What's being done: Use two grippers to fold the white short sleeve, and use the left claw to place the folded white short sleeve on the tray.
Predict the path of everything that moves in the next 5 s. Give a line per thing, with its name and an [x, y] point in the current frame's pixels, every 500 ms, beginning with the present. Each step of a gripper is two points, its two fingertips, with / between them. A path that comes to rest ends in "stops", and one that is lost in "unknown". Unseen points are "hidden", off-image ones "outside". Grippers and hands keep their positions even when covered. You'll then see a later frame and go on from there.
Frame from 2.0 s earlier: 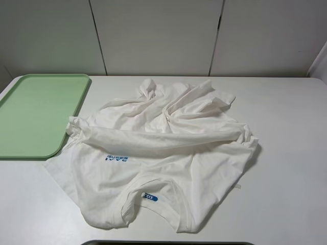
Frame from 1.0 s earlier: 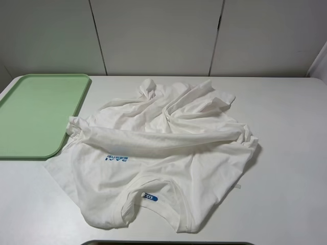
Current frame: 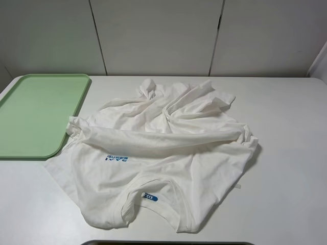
left gripper: outside outside outside outside [23, 152]/[23, 148] [52, 148]/[54, 145] [62, 149]/[64, 145] [60, 157]/[62, 153] stops
right gripper: outside outside [326, 127]/[326, 124] [279, 139]/[279, 133] [255, 130]/[253, 126] [244, 133]/[241, 129] [241, 148]/[237, 145] [230, 147]/[224, 145] [228, 152]/[218, 149] [226, 152]/[215, 146] [226, 160]/[213, 151]

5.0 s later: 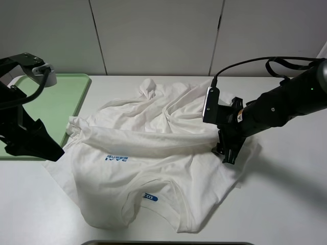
left gripper: [59, 158]/[62, 154] [59, 158]/[62, 154] [59, 158]/[62, 153] [60, 157]/[62, 153] [62, 153]/[66, 149] [67, 148]/[71, 143] [66, 142]/[74, 139] [65, 147]/[80, 144] [73, 146]/[90, 141] [80, 143]/[94, 138] [84, 141]/[93, 137]
right gripper: [226, 160]/[213, 151] [223, 154]/[216, 149] [225, 148]/[221, 145] [233, 143]/[229, 140] [235, 140]/[231, 137] [234, 138]/[230, 135] [234, 138]/[230, 135] [234, 137]/[230, 134] [234, 136]/[229, 133] [233, 135]/[229, 132] [232, 133]/[228, 130]

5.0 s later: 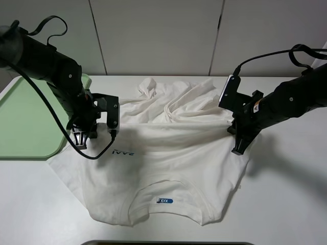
white short-sleeve shirt: [156, 150] [156, 143] [162, 110] [167, 70] [166, 71] [170, 99] [172, 109] [173, 106] [173, 118] [173, 131] [174, 139]
left gripper: [85, 141]/[92, 137] [86, 122]/[92, 119] [79, 80]/[85, 75] [72, 45]/[78, 40] outside outside [85, 60]/[89, 57] [89, 58]/[93, 55] [79, 89]/[84, 86] [69, 121]/[75, 118] [49, 129]/[63, 128]
right gripper: [232, 133]/[228, 130] [234, 123]/[230, 120] [248, 86]/[243, 82] [261, 54]/[256, 50] outside [280, 31]/[277, 27] [253, 58]/[250, 55] [252, 50]/[248, 47] [250, 85]/[247, 82] [248, 122]/[245, 120] [254, 138]/[251, 135]

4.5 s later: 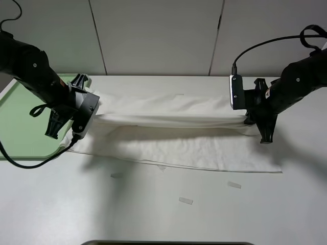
white short-sleeve shirt: [173, 131] [174, 140] [176, 146] stops
left gripper: [69, 122]/[75, 119] [49, 129]/[63, 128] [35, 123]/[54, 124] [43, 76]/[56, 76] [51, 30]/[58, 28] outside outside outside outside outside outside
right gripper: [248, 124]/[245, 121] [254, 139]/[251, 135] [259, 145]/[255, 140] [257, 125]/[251, 117] [255, 104]/[247, 95] [255, 86]/[246, 76] [270, 64]/[259, 54] [291, 42]/[277, 28] [302, 31]/[285, 17] [302, 27]/[285, 15] [292, 27]/[282, 18]

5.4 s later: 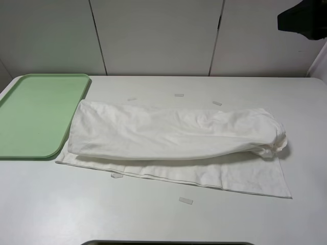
right gripper: [282, 27]/[278, 21] [265, 63]/[264, 57] [259, 84]/[257, 79] [270, 106]/[250, 103] [280, 124]/[257, 121] [283, 132]/[263, 129] [283, 133]/[270, 131] [282, 124]/[275, 123] [282, 136]/[276, 135] [281, 154]/[274, 153] [283, 164]/[273, 162]

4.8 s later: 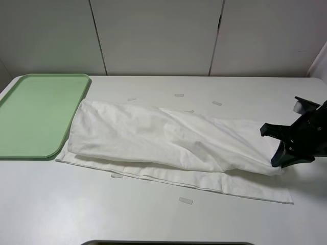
white short-sleeve shirt: [176, 150] [176, 150] [176, 150] [176, 150] [182, 151] [202, 152] [221, 154] [227, 151] [211, 149] [197, 148] [191, 148]
right gripper: [279, 166]/[273, 164] [292, 161]/[274, 157] [305, 155]/[275, 150] [297, 163]/[265, 156] [291, 169]/[264, 162] [305, 162]/[288, 158] [318, 155]/[312, 154] [314, 138]/[310, 138] [277, 132]/[272, 134] [241, 144]/[236, 146] [210, 145]/[203, 148]

